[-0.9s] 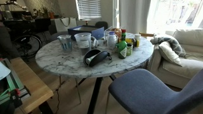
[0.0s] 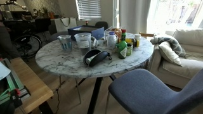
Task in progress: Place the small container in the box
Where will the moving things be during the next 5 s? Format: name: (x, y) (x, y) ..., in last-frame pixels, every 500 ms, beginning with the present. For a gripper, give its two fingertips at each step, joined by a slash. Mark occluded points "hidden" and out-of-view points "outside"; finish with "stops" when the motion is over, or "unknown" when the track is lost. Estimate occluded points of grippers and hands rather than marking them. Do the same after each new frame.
gripper: outside/(34, 1) (38, 13)/(28, 14) (39, 15)/(29, 16) (43, 25)/(36, 27) (48, 30)/(41, 30) (51, 29)/(44, 29) (60, 31)/(53, 30) (63, 32)/(57, 32) (66, 35)/(60, 36) (66, 36)/(63, 36) (66, 26)/(63, 26)

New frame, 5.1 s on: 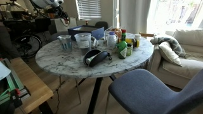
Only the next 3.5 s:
gripper: (68, 20)/(66, 20) (71, 17)/(69, 17) (85, 20)/(83, 20) (87, 22)/(86, 22) (92, 24)/(91, 25) (93, 30)/(90, 30) (90, 32)/(88, 31) (89, 33)/(87, 32)

